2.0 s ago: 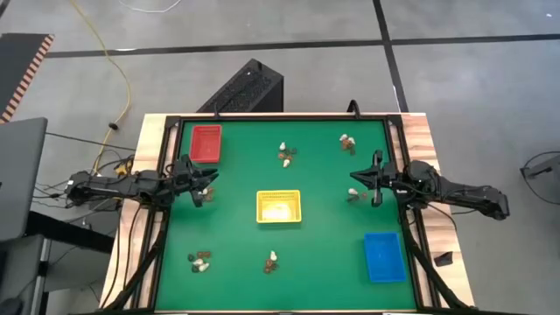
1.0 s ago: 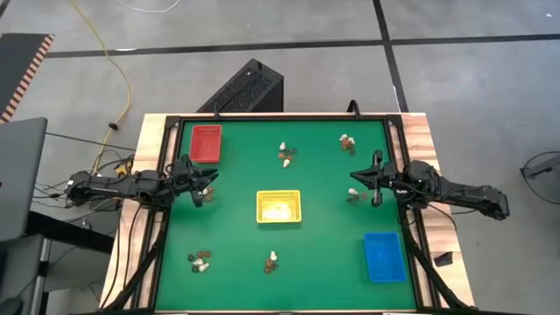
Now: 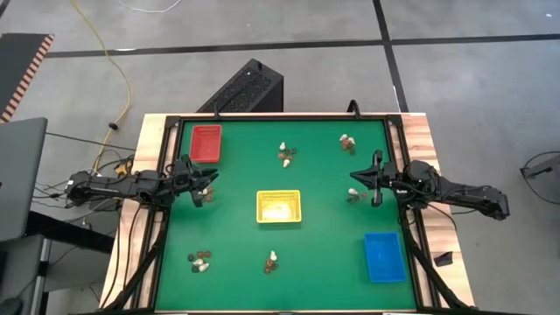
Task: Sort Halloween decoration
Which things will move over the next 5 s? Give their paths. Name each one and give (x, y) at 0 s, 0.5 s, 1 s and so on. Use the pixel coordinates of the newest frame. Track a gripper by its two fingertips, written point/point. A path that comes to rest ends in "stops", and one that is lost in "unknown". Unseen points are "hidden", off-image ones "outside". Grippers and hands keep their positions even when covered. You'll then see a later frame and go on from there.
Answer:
white ghost figurine: (353, 192) (353, 192) (353, 192) hidden (353, 192) (353, 192) hidden hidden hidden (282, 203) (272, 204)
robot's left gripper: (217, 171)/(218, 174) (215, 166)/(217, 170) (216, 166)/(218, 170) (216, 159)/(218, 162) (219, 165)/(220, 168) stops
robot's right gripper: (348, 176)/(348, 175) (349, 175)/(349, 173) (345, 162)/(346, 161) (340, 185)/(342, 183) (348, 192)/(355, 186) (348, 193)/(356, 186) (349, 195)/(357, 188) (349, 192)/(351, 190) (297, 198)/(299, 194) (278, 209)/(279, 204) (280, 206)/(283, 196)

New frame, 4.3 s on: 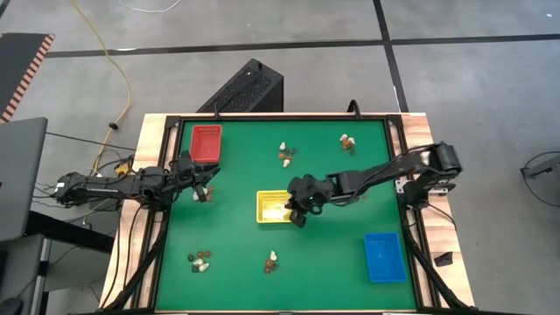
white ghost figurine: (286, 203) (276, 204) (270, 204) stops
robot's right gripper: (284, 207)/(286, 203) (278, 208)/(280, 200) (298, 182)/(302, 173) (342, 152)/(350, 146) (345, 152)/(355, 147) (345, 151)/(356, 147) (346, 152)/(356, 148) (347, 154)/(356, 150) (347, 153)/(351, 151) (332, 188)/(336, 186) (362, 252)/(367, 249)

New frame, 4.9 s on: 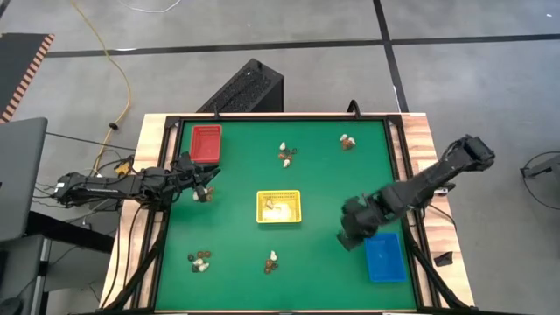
small orange pumpkin: (364, 194) (364, 194) (364, 194) hidden hidden hidden hidden hidden (244, 168) (225, 156) (208, 147)
robot's right gripper: (354, 246)/(358, 243) (385, 255)/(392, 252) (367, 243)/(377, 237) (357, 206)/(367, 200) (364, 196)/(371, 187) (363, 198)/(371, 190) (364, 197)/(369, 191) (351, 190)/(354, 187) (272, 177)/(273, 174) (216, 153)/(217, 150) (213, 147)/(216, 142)

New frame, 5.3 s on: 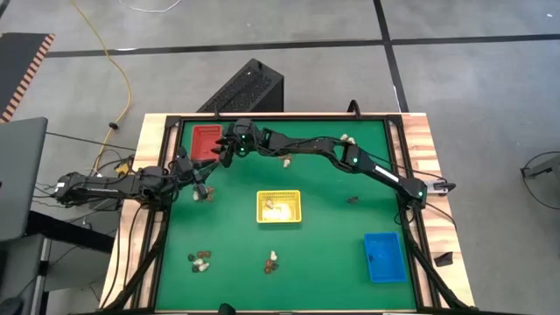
small orange pumpkin: (211, 190) (211, 190) (211, 190) hidden hidden hidden hidden hidden hidden hidden (203, 152)
robot's left gripper: (216, 160)/(218, 164) (222, 178)/(223, 182) (213, 180)/(215, 183) (207, 183)/(211, 188) (209, 186)/(215, 192) (209, 186)/(215, 193) (210, 189)/(213, 192) (218, 169)/(221, 173) (200, 139)/(205, 142) (206, 156)/(213, 162) (207, 204)/(208, 215)
robot's right gripper: (213, 148)/(217, 141) (250, 153)/(253, 143) (291, 179)/(296, 167) (302, 192)/(304, 179) stops

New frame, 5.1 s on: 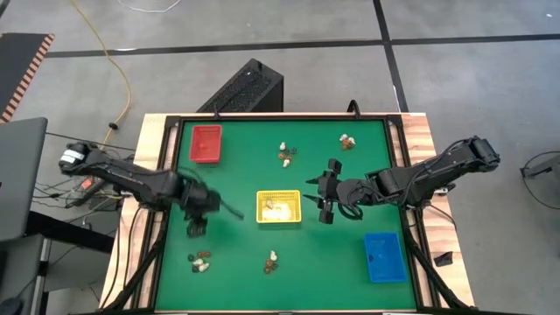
white ghost figurine: (204, 267) (204, 267) hidden hidden hidden (247, 239) (268, 204) (269, 212) (269, 215) stops
robot's left gripper: (207, 217)/(207, 228) (210, 265)/(205, 278) (208, 264)/(203, 276) (208, 264)/(204, 273) (209, 270)/(207, 274) (252, 234)/(251, 238) (268, 201)/(267, 205) (269, 195)/(268, 206) (246, 180)/(246, 192) (237, 186)/(237, 197) (237, 186)/(236, 197)
robot's right gripper: (304, 195)/(306, 183) (304, 196)/(306, 183) (303, 196)/(306, 183) (303, 196)/(306, 183) (303, 196)/(306, 183) (303, 196)/(306, 183) (306, 195)/(309, 182) (306, 194)/(309, 182) (293, 170)/(298, 160) (290, 152)/(297, 147) (292, 151)/(298, 147)

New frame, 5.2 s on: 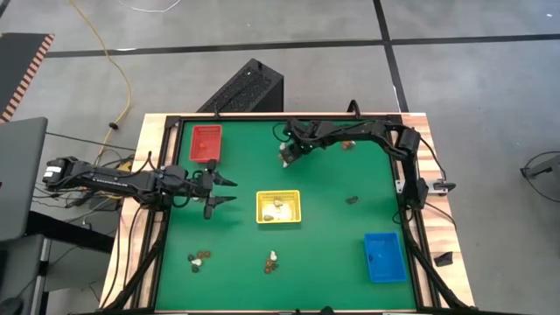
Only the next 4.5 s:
robot's right gripper: (293, 151)/(299, 148) (296, 153)/(300, 151) (290, 145)/(295, 143) (290, 146)/(297, 142) (292, 148)/(298, 145) (294, 150)/(297, 148) (313, 195)/(316, 192) (373, 270)/(377, 266) (383, 262)/(388, 258) (381, 254)/(389, 246)

